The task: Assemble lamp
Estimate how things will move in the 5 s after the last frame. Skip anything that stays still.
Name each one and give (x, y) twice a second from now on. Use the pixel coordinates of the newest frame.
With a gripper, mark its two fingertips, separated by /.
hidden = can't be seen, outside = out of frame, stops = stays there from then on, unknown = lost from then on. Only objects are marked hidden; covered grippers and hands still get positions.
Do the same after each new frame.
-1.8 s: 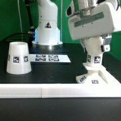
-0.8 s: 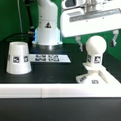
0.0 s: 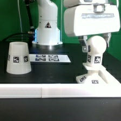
white lamp bulb: (96, 51) (96, 51) (95, 52) (95, 52) (95, 51) (95, 50) (95, 48) (96, 47) (97, 48) (96, 45) (94, 42)
white lamp base: (93, 78) (93, 78) (93, 78) (93, 78) (93, 77) (92, 76) (91, 64) (99, 58) (109, 59) (108, 63) (104, 66)
gripper: (89, 51)/(104, 48) (96, 51)/(98, 50) (97, 52)/(94, 50) (96, 51)/(94, 50) (91, 51)/(98, 51) (88, 51)/(101, 50) (86, 51)/(105, 50) (86, 52)/(106, 51) (88, 53)/(107, 51) (88, 46)/(106, 43) (83, 40)/(102, 36)

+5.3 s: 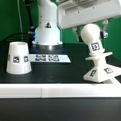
white lamp bulb: (92, 39) (89, 41) (91, 40) (95, 41) (92, 39) (86, 37) (84, 37) (82, 38) (83, 39) (86, 40) (85, 41)
white lamp base: (102, 68) (98, 69) (100, 67) (105, 67) (102, 65) (96, 63) (94, 64) (91, 65) (91, 66) (92, 67) (90, 68)
gripper: (83, 41)/(102, 37) (79, 42)/(97, 40) (82, 42)/(100, 40) (87, 42)/(103, 40) (84, 42)/(101, 40) (81, 37)/(98, 35) (77, 38)/(94, 36) (72, 39)/(89, 38) (70, 39)/(87, 38) (76, 39)/(95, 40) (76, 39)/(95, 40)

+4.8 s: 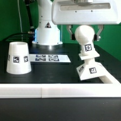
white lamp bulb: (85, 40) (85, 42) (85, 44) (85, 48) (85, 48) (90, 48) (93, 49) (92, 50) (92, 50) (93, 50) (93, 50)
white lamp base: (91, 67) (89, 69) (88, 71) (87, 74) (88, 75) (91, 75) (91, 76) (90, 76) stops
gripper: (76, 40)/(95, 40) (76, 39)/(96, 40) (75, 43)/(94, 44) (75, 47)/(94, 48) (76, 47)/(94, 48) (83, 47)/(98, 49) (90, 46)/(99, 50) (91, 46)/(98, 50) (88, 45)/(104, 47) (85, 46)/(106, 47) (84, 47)/(107, 46)

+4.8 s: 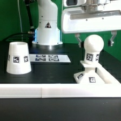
gripper: (85, 47)/(108, 46) (83, 48)/(105, 46) (85, 49)/(99, 46) (90, 51)/(99, 47) (90, 50)/(97, 47) (86, 50)/(100, 48) (84, 49)/(101, 49) (83, 49)/(103, 49) (84, 48)/(103, 50) (86, 48)/(100, 50) (90, 47)/(100, 50)

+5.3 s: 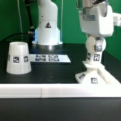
white lamp bulb: (95, 50) (94, 50) (91, 50) stops
white lamp base: (92, 76) (91, 75) (89, 77) stops
gripper: (92, 47)/(99, 50) (96, 48)/(93, 51) (97, 47)/(94, 51) (96, 47)/(96, 51) (92, 46)/(105, 49) (91, 45)/(105, 48) (84, 45)/(104, 48) (79, 44)/(99, 47) (59, 43)/(80, 44) (43, 42)/(64, 42) (28, 41)/(49, 41)

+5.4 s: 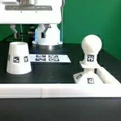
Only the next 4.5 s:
white conical lampshade: (19, 58) (19, 58) (19, 58) (19, 58) (19, 57) (26, 54) (42, 40) (45, 36) (61, 24) (82, 16)
gripper: (21, 38)/(42, 37) (21, 41)/(41, 41) (18, 47)/(39, 47) (22, 49)/(35, 49) (28, 49)/(29, 49) (37, 45)/(38, 45) (52, 28)/(53, 28) (51, 26)/(52, 26) (70, 13)/(72, 13) (95, 1)/(97, 0)

